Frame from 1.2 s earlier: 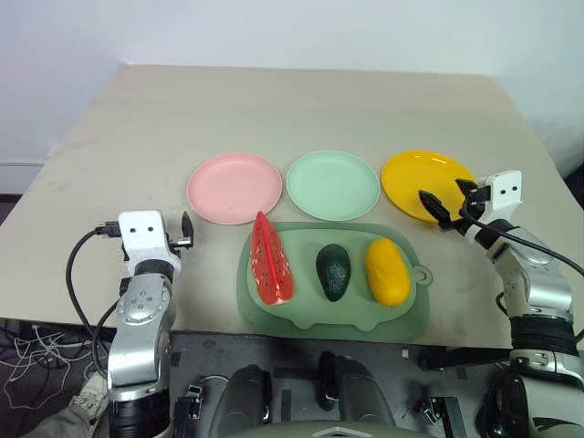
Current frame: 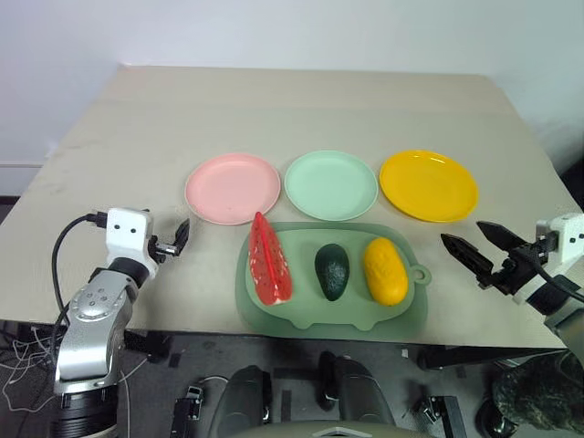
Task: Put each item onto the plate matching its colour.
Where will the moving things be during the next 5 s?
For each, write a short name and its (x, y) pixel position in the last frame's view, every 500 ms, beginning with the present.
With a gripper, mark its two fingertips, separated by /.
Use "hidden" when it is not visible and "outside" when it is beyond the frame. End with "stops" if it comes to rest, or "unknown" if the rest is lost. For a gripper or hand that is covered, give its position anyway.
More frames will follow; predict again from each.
yellow mango: (387, 271) (387, 271) (387, 271) (404, 230) (432, 177) (433, 183) stops
dark green avocado: (334, 271) (334, 271) (334, 271) (334, 271) (334, 271) (334, 271) (334, 271) (333, 270) (335, 266) (341, 245) (349, 184)
left gripper: (148, 210)/(189, 218) (163, 209)/(203, 218) (174, 210)/(213, 219) (174, 210)/(214, 218) (170, 207)/(210, 214) (171, 204)/(213, 210) (178, 206)/(219, 212) (181, 212)/(220, 218) (179, 211)/(219, 217) (179, 210)/(218, 216) (182, 206)/(223, 212)
right gripper: (441, 234)/(476, 222) (404, 249)/(438, 234) (372, 264)/(405, 247) (381, 235)/(413, 218) (408, 183)/(440, 164) (393, 193)/(422, 169) (352, 230)/(378, 204) (316, 268)/(343, 246) (315, 274)/(342, 251) (321, 249)/(345, 227) (331, 182)/(354, 159)

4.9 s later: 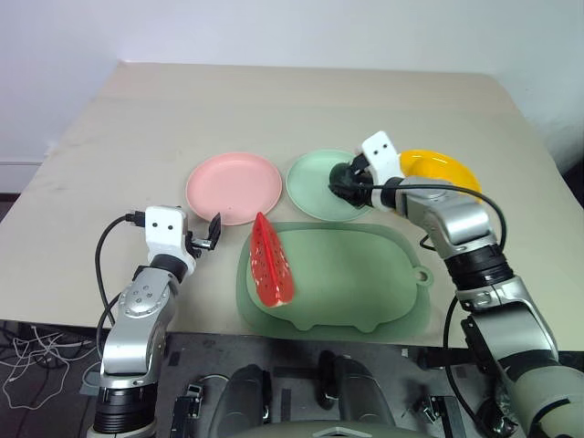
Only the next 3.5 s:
red watermelon slice: (270, 262) (270, 262) (270, 262) (269, 259) (266, 255) (239, 183) (234, 183) (234, 183)
left gripper: (179, 206)/(219, 213) (195, 204)/(240, 212) (240, 216)/(282, 222) (249, 233)/(286, 239) (253, 240)/(283, 245) (222, 171)/(252, 171) (201, 165)/(239, 165) (149, 166)/(193, 172)
right gripper: (328, 186)/(350, 165) (339, 165)/(369, 136) (353, 172)/(383, 143) (352, 173)/(382, 145) (355, 174)/(385, 146) (368, 159)/(403, 134) (386, 174)/(422, 152) (415, 203)/(447, 185)

